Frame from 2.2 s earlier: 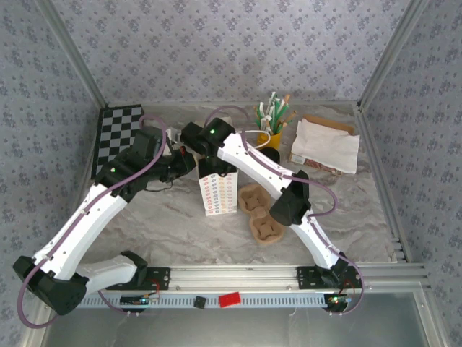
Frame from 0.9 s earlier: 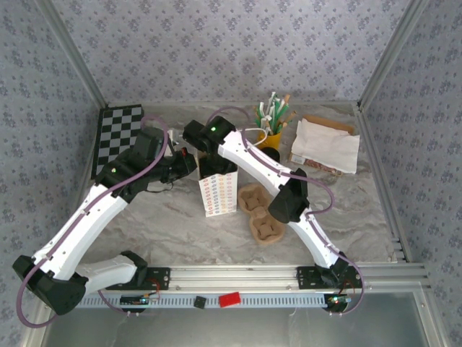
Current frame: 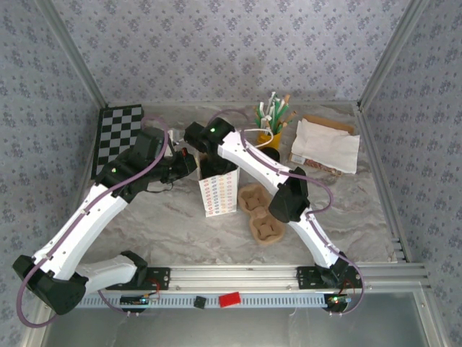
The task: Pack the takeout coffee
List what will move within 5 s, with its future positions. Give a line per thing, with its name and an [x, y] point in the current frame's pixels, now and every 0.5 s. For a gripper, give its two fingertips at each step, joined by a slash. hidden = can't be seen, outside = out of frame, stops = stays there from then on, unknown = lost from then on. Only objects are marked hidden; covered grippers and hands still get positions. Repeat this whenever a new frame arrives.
robot's left gripper: [194, 164]/[194, 164] [192, 164]/[194, 164] [190, 166]/[193, 164] [189, 166]/[193, 164] stops

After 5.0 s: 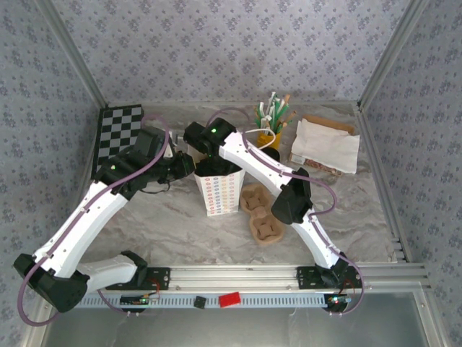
robot's left gripper: [187, 167]/[191, 165] [188, 166]/[189, 166] [189, 165]/[189, 165] [189, 165]/[189, 165] [189, 164]/[189, 164] [188, 163]/[188, 163] [189, 163]/[189, 163] [188, 163]/[188, 163] [187, 163]/[191, 162] [183, 163]/[192, 160] [174, 155]/[187, 154]
robot's right gripper: [208, 183]/[234, 178] [207, 182]/[234, 177] [206, 181]/[234, 176] [206, 181]/[234, 175] [206, 178]/[234, 173] [205, 176]/[233, 171] [204, 173]/[233, 168] [208, 167]/[234, 164] [213, 159]/[238, 158] [219, 151]/[243, 152] [244, 141]/[266, 146]

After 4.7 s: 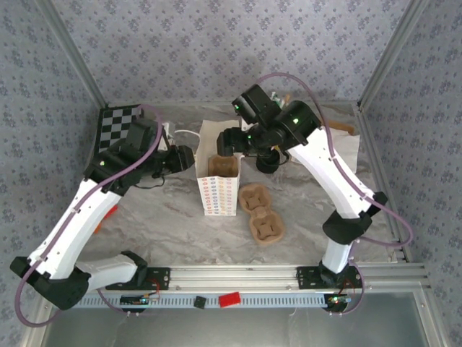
brown wrapped straw: hidden hidden [283, 125] [283, 125] [283, 125] [283, 125] [288, 116] [288, 107] [261, 113] [242, 134] [227, 156]
robot's left gripper: [180, 160]/[190, 157] [172, 151]/[186, 151] [173, 140]/[190, 142] [176, 132]/[194, 133] [174, 129]/[193, 130] [175, 129]/[194, 130] [173, 128]/[193, 129] [160, 139]/[181, 139] [153, 154]/[174, 153] [153, 156]/[174, 154] [161, 154]/[181, 153]
robot's right gripper: [223, 150]/[247, 150] [267, 133]/[287, 141] [297, 122]/[314, 129] [294, 113]/[307, 116] [292, 109]/[301, 111] [294, 110]/[294, 110] [300, 100]/[300, 100] [301, 95]/[302, 95] [271, 105]/[272, 105] [255, 120]/[255, 120] [231, 120]/[244, 116]

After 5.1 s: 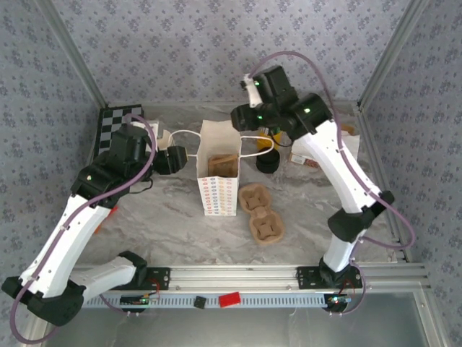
white paper napkin: [326, 146] [326, 146] [326, 146] [326, 146] [326, 145] [326, 145] [325, 145] [320, 141] [311, 136] [299, 133] [299, 139]
robot's left gripper: [162, 154]/[181, 153] [171, 146]/[191, 146] [181, 138]/[201, 138] [188, 138]/[208, 139] [188, 137]/[208, 138] [187, 137]/[207, 138] [187, 137]/[207, 138] [185, 134]/[205, 135] [186, 127]/[208, 131] [229, 123]/[248, 139] [277, 116]/[291, 134]
robot's right gripper: [236, 118]/[250, 115] [307, 135]/[324, 144] [346, 154]/[359, 169] [348, 168]/[357, 179] [344, 153]/[349, 158] [350, 159]/[356, 165] [351, 167]/[351, 167] [340, 137]/[340, 137] [324, 114]/[324, 115] [314, 106]/[314, 106] [308, 112]/[309, 112]

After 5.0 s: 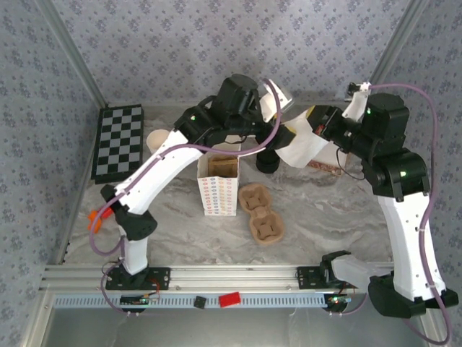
white paper napkin: [300, 140] [296, 137] [279, 135] [262, 137] [264, 131] [255, 132] [243, 135] [230, 137] [219, 140] [220, 142] [218, 147]
robot's left gripper: [280, 115]/[293, 133] [299, 132]/[299, 132] [282, 124]/[282, 124] [268, 121]/[268, 121] [273, 113]/[273, 113] [268, 117]/[268, 117] [244, 112]/[257, 113] [161, 137]/[176, 133] [179, 156]/[193, 152] [179, 155]/[189, 152] [178, 155]/[188, 152]
robot's right gripper: [309, 112]/[309, 112] [311, 112]/[312, 112] [322, 113]/[334, 121] [275, 135]/[285, 143] [269, 141]/[278, 146] [272, 143]/[274, 145] [270, 137]/[270, 137] [242, 141]/[242, 141] [227, 143]/[228, 144] [228, 144]/[229, 144] [223, 155]/[223, 155]

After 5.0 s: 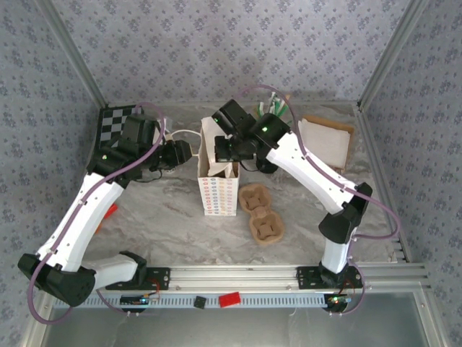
robot's left gripper: [178, 155]/[188, 152] [178, 155]/[188, 152] [177, 154]/[187, 151] [176, 151]/[189, 149] [195, 148]/[210, 149] [196, 141]/[213, 144] [189, 138]/[208, 140] [185, 137]/[204, 138] [185, 137]/[204, 139] [184, 136]/[203, 138] [198, 134]/[217, 140]
robot's right gripper: [223, 155]/[224, 155] [212, 158]/[226, 155] [219, 149]/[226, 148] [254, 130]/[264, 130] [310, 149]/[321, 156] [299, 151]/[312, 153] [292, 154]/[303, 149] [292, 157]/[298, 154] [300, 152]/[300, 152] [313, 132]/[314, 132] [330, 121]/[331, 122]

